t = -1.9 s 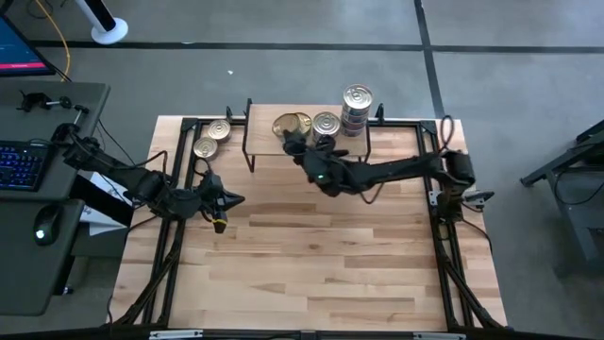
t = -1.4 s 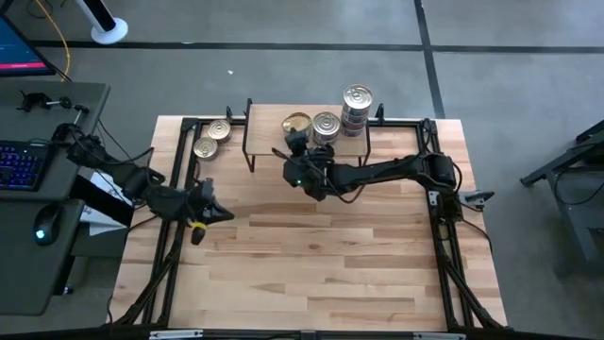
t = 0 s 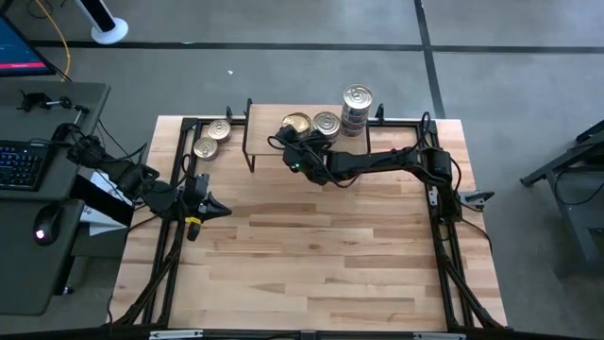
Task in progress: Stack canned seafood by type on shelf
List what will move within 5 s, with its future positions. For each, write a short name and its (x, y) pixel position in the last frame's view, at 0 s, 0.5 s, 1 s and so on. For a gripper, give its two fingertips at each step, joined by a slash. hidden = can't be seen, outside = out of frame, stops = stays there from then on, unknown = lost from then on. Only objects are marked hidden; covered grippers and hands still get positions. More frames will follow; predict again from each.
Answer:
robot's left gripper: (231, 213)/(231, 213) (231, 213)/(231, 213) (231, 213)/(231, 213) (231, 213)/(231, 213) (232, 212)/(232, 212) (232, 212)/(232, 212) (242, 198)/(242, 198) (215, 159)/(215, 159) (213, 151)/(213, 151) (209, 150)/(209, 150) (213, 168)/(213, 168)
robot's right gripper: (282, 127)/(290, 137) (289, 121)/(292, 133) (294, 114)/(297, 128) (294, 122)/(298, 136) (296, 122)/(299, 137) (277, 146)/(289, 154) (336, 200)/(347, 187) (355, 209)/(361, 194) (388, 218)/(391, 215) (376, 224)/(377, 224) (372, 223)/(372, 223)

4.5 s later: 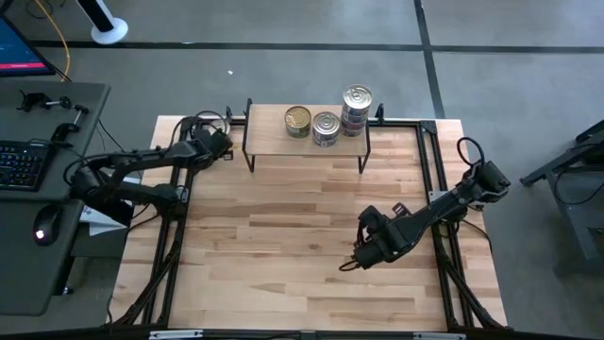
silver can with blue and pink label: hidden hidden (240, 201) (260, 214) (302, 237) (305, 243) (305, 243) (301, 244) (297, 244) hidden (294, 237)
robot's left gripper: (209, 150)/(209, 150) (213, 168)/(213, 168) (231, 192)/(231, 192) (254, 223)/(254, 223) (302, 246)/(302, 246) (291, 236)/(291, 236) (294, 242)/(294, 242) (292, 243)/(292, 243) (283, 247)/(283, 247) (261, 236)/(261, 236) (254, 238)/(254, 238)
robot's right gripper: (376, 224)/(377, 224) (372, 223)/(372, 223) (370, 221)/(370, 221) (369, 239)/(369, 239) (353, 276)/(353, 276) (335, 255)/(335, 255) (328, 242)/(328, 242) (317, 244)/(317, 244) (301, 245)/(301, 245) (285, 228)/(285, 228) (279, 243)/(289, 228)

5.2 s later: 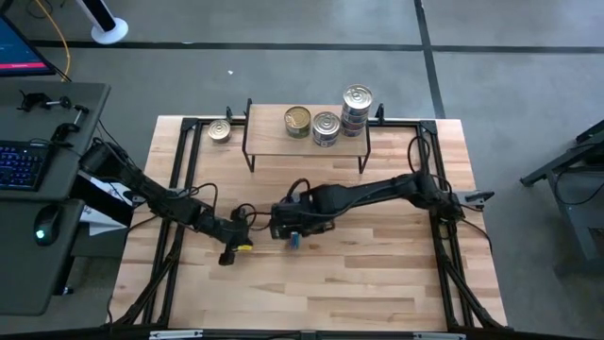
silver can with blue and pink label: (294, 237) (293, 240) (295, 241) (309, 244) (354, 251) (357, 225) (323, 154) (323, 130) (326, 128) (324, 123) (324, 120)
robot's left gripper: (252, 245)/(252, 245) (251, 247)/(251, 247) (251, 246)/(251, 246) (254, 248)/(254, 248) (263, 235)/(263, 235) (274, 222)/(274, 222) (285, 208)/(285, 208) (284, 220)/(284, 220) (276, 233)/(276, 233) (273, 229)/(273, 229) (274, 227)/(274, 227)
robot's right gripper: (285, 236)/(304, 233) (285, 232)/(304, 234) (287, 235)/(304, 236) (295, 238)/(306, 237) (343, 250)/(353, 244) (343, 239)/(348, 239) (338, 144)/(339, 146) (326, 131)/(333, 133) (333, 130)/(334, 136) (331, 119)/(332, 126) (329, 118)/(331, 126)

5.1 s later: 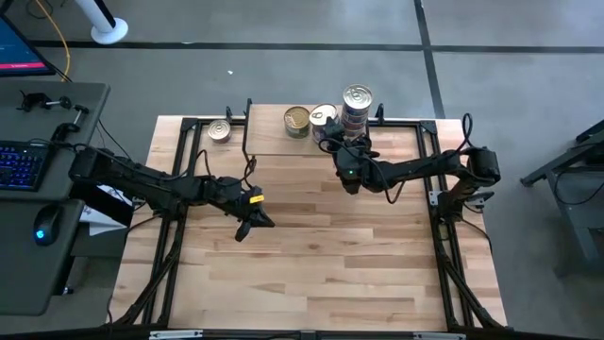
silver can with blue and pink label: (324, 120) (324, 119) (325, 118) (326, 118) (328, 118) (321, 119) (321, 120) (316, 124) (318, 123) (317, 123) (313, 127)
robot's right gripper: (328, 119)/(331, 126) (329, 117)/(331, 125) (330, 115)/(332, 122) (330, 116)/(333, 125) (325, 122)/(329, 132) (313, 125)/(317, 134) (315, 126)/(320, 135) (310, 133)/(317, 141) stops

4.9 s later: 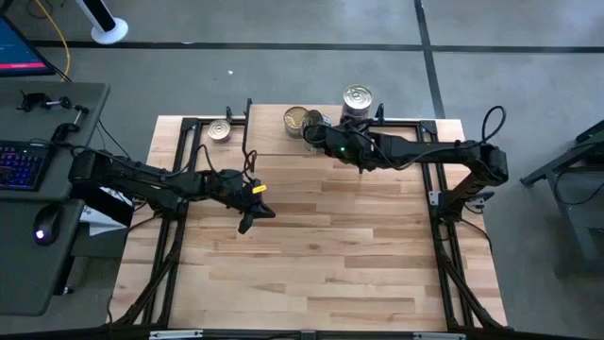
robot's left gripper: (275, 216)/(275, 216) (275, 216)/(275, 216) (275, 216)/(275, 216) (275, 216)/(275, 216) (275, 216)/(275, 216) (275, 216)/(275, 216) (274, 216)/(274, 216) (283, 188)/(283, 188) (297, 155)/(297, 155) (300, 148)/(300, 148) (305, 151)/(305, 151)
robot's right gripper: (309, 134)/(317, 139) (317, 129)/(325, 136) (324, 124)/(331, 132) (328, 121)/(334, 129) (320, 123)/(327, 131) (319, 125)/(327, 133) (316, 127)/(328, 139) (347, 144)/(363, 150) (389, 186)/(390, 186) (391, 196)/(391, 196) (391, 196)/(391, 196)

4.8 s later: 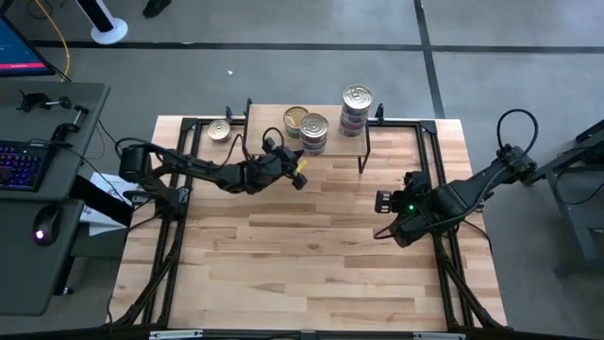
silver can with blue and pink label: (314, 128) (321, 123) (324, 119) (328, 115) stops
silver can with blue and pink label: (313, 139) (320, 134) (323, 131) (326, 127) stops
silver pull-tab can: (219, 131) (219, 131) (219, 131) (219, 131) hidden (219, 131) (219, 131) (219, 131) (212, 138) (205, 148) (202, 163)
robot's left gripper: (302, 151)/(303, 151) (310, 144)/(310, 144) (312, 140)/(312, 140) (320, 137)/(320, 137) (289, 139)/(289, 139) (221, 110)/(221, 110) (220, 132)/(220, 132) (219, 134)/(219, 134) (213, 139)/(213, 139) (205, 156)/(205, 156) (201, 172)/(201, 172)
robot's right gripper: (391, 196)/(391, 196) (390, 197)/(390, 197) (389, 196)/(389, 196) (388, 195)/(388, 195) (387, 194)/(387, 194) (385, 187)/(385, 187) (382, 186)/(382, 186) stops

